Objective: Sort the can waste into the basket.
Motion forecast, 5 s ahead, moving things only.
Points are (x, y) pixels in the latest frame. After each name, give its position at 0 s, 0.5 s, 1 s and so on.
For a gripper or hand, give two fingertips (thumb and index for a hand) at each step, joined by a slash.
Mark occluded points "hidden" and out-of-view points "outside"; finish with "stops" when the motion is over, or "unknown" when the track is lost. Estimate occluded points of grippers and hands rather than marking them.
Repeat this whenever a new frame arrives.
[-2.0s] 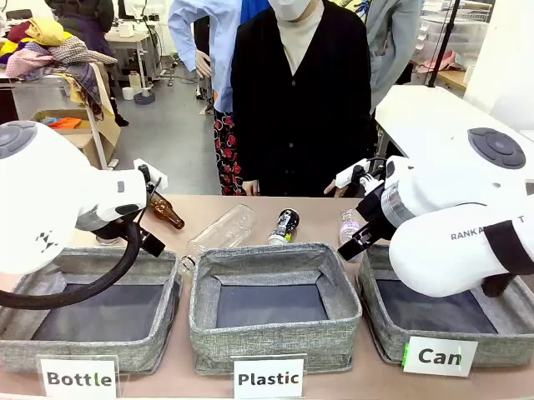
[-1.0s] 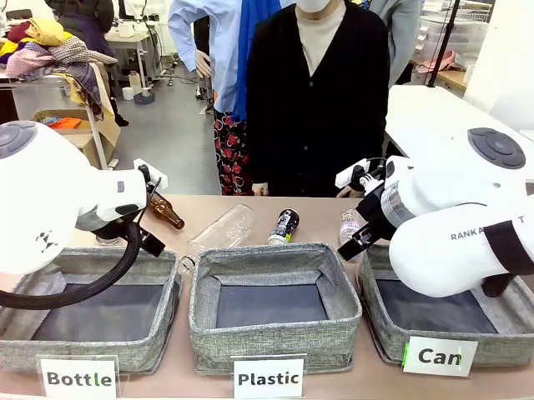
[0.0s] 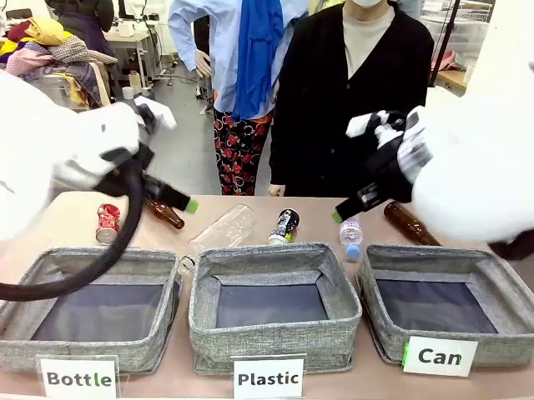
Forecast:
brown glass bottle: (412, 224) (412, 224) (412, 224) (412, 224) (412, 224) (412, 224) (412, 224) (416, 219) (420, 213) (355, 162) (295, 149)
hand on the left: (282, 195)/(276, 198) (281, 195)/(274, 198) (280, 195)/(274, 198) (280, 195)/(274, 198) (280, 195)/(274, 198) (280, 195)/(274, 198) (280, 195)/(274, 198) (282, 195)/(275, 198) (284, 195)/(277, 198) (338, 150)/(340, 171) (297, 138)/(295, 162)
hand on the right: outside outside outside outside outside (346, 172)/(351, 174) (381, 198)/(403, 204) (396, 201)/(422, 211) (404, 198)/(430, 210) (360, 151)/(347, 168) (306, 139)/(299, 148)
robot's left gripper: (194, 210)/(164, 194) (99, 142)/(91, 141) outside outside outside outside stops
robot's right gripper: (366, 204)/(335, 218) (432, 184)/(408, 171) (532, 199)/(520, 167) outside outside outside (482, 196)/(452, 173) (519, 194)/(485, 174) outside outside outside/(503, 176)

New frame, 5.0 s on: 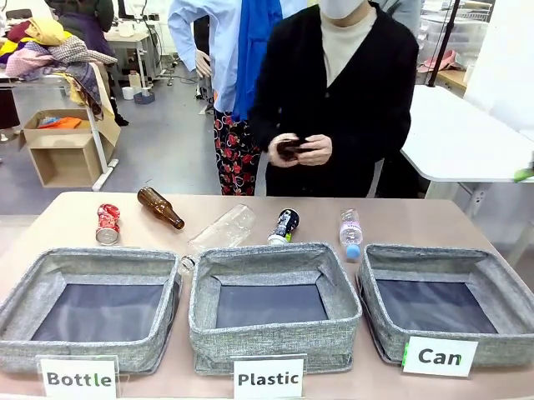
brown glass bottle: (295, 149) (152, 231) (133, 303) (139, 303) stops
crushed black can: (284, 227) (284, 227) (284, 227) (284, 227) (284, 227) (284, 227) (284, 227) (289, 228) (290, 223) (310, 198) (413, 244)
hand on the left: (297, 138)/(295, 162) (178, 216)/(140, 218) (154, 277)/(121, 284) (209, 199)/(195, 204) (243, 186)/(238, 190) outside outside outside outside (262, 197)/(256, 199) (260, 197)/(255, 199)
hand on the right: (306, 139)/(299, 148) (307, 152)/(303, 163) (310, 152)/(307, 169) outside outside outside outside outside outside (333, 185)/(331, 195) (336, 203)/(343, 210)
robot's left gripper: outside outside outside outside outside (9, 222)/(10, 255) (0, 210)/(7, 243) stops
robot's right gripper: outside/(503, 176) (430, 200)/(390, 189) (353, 206)/(315, 198) (343, 206)/(306, 198) (319, 211)/(284, 206) (299, 227)/(265, 223) (302, 232)/(274, 228) (299, 235)/(279, 233) (296, 227)/(282, 226) (311, 198)/(295, 198) (407, 249)/(400, 258)

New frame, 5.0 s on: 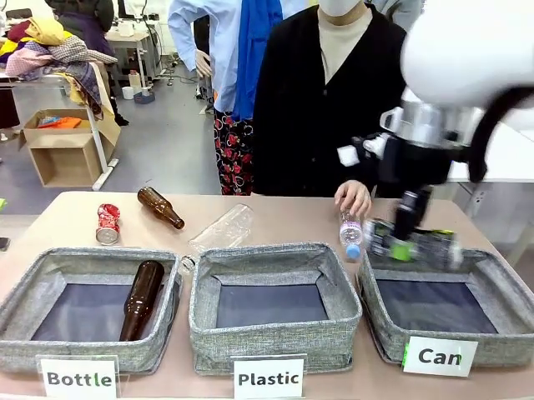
crushed black can: (413, 244) (471, 257) (445, 290) (434, 304) stops
small plastic bottle with blue cap: (350, 234) (344, 222) (308, 269) (292, 295) stops
hand on the left: (260, 197)/(255, 199) (257, 197)/(251, 199) (254, 195)/(249, 199) (253, 193)/(249, 197) outside outside outside outside (255, 191)/(248, 196) (261, 186)/(248, 191) (252, 219)/(216, 218)
hand on the right: (336, 203)/(343, 210) (331, 209)/(338, 211) (296, 240)/(299, 250) (282, 243)/(284, 256) (299, 166)/(293, 173) outside outside outside outside outside outside
robot's left gripper: (1, 210)/(7, 244) (0, 210)/(7, 244) (0, 210)/(7, 244) (1, 210)/(7, 244) (1, 210)/(7, 244) (1, 210)/(7, 244) (1, 210)/(7, 244) (1, 210)/(7, 244) (1, 210)/(7, 244) (5, 203)/(5, 235) (77, 187)/(46, 204)
robot's right gripper: (407, 249)/(400, 258) (458, 257)/(458, 269) (455, 248)/(457, 274) (454, 246)/(457, 276) (437, 248)/(427, 253) (445, 221)/(448, 185) (442, 217)/(448, 177) stops

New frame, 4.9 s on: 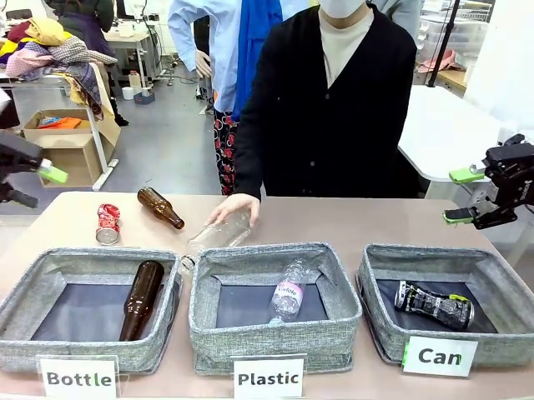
crushed red can: (108, 224) (108, 224) (108, 224) (108, 224) (108, 224) (108, 224) (107, 224) (102, 215) (86, 215) (55, 227) (23, 238)
large clear plastic bottle: (219, 237) (222, 209) (236, 227) (249, 293) stops
hand on the left: (252, 224)/(215, 223) (254, 198)/(219, 198) (269, 209)/(226, 208) (275, 258)/(245, 262) (279, 173)/(274, 181) outside outside outside outside outside (170, 202)/(147, 207)
robot's left gripper: (65, 182)/(39, 204) (101, 211)/(64, 219) (107, 211)/(71, 219) (119, 212)/(84, 217) (127, 225)/(94, 228) (127, 228)/(99, 232) (122, 228)/(106, 230) (115, 229)/(114, 229) (96, 196)/(96, 196) (59, 238)/(59, 238) (46, 254)/(46, 254)

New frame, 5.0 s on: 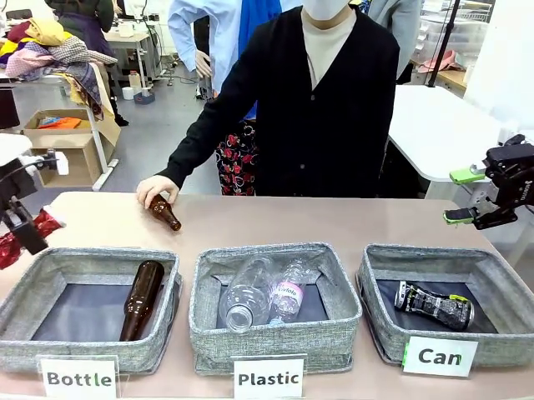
brown glass bottle: (160, 208) (141, 234) (122, 259) (116, 279) (112, 298) stops
crushed red can: (23, 238) hidden hidden hidden hidden hidden (210, 191) (340, 205) (445, 238) (450, 239) (454, 249)
hand on the left: (170, 202)/(147, 207) (157, 224)/(127, 228) (143, 245)/(107, 249) (167, 219)/(143, 225) (201, 182)/(191, 189) outside outside outside outside outside outside
robot's left gripper: (46, 254)/(46, 254) (78, 244)/(78, 244) (4, 212)/(4, 212) outside outside (44, 211)/(44, 211) (219, 215)/(219, 215) (352, 230)/(352, 230) (461, 256)/(461, 256) (465, 257)/(465, 257) (471, 267)/(462, 257)
robot's right gripper: (445, 218)/(451, 178) (445, 218)/(451, 178) (445, 218)/(451, 179) (445, 218)/(451, 178) (445, 218)/(451, 178) (445, 218)/(451, 179) (448, 218)/(454, 179) outside outside stops

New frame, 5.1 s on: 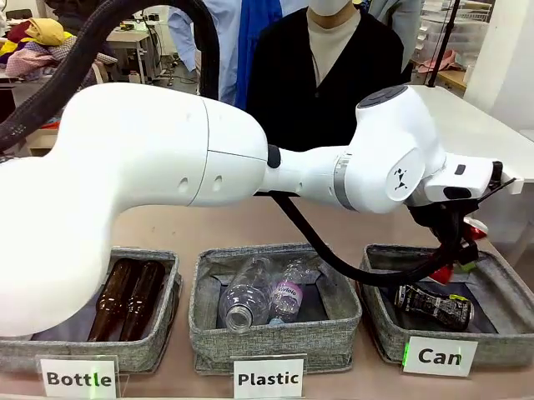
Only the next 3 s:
crushed red can: (455, 252) (449, 268) (461, 273) (448, 279) stops
robot's left gripper: (474, 270)/(458, 251) (484, 267)/(460, 239) (464, 251)/(438, 223) (354, 178)/(322, 172) (194, 151)/(173, 166) (117, 171)/(108, 196) (139, 166)/(127, 188)
robot's right gripper: outside outside outside outside/(532, 225) (436, 224)/(434, 192) (414, 196)/(416, 154) (412, 202)/(413, 161)

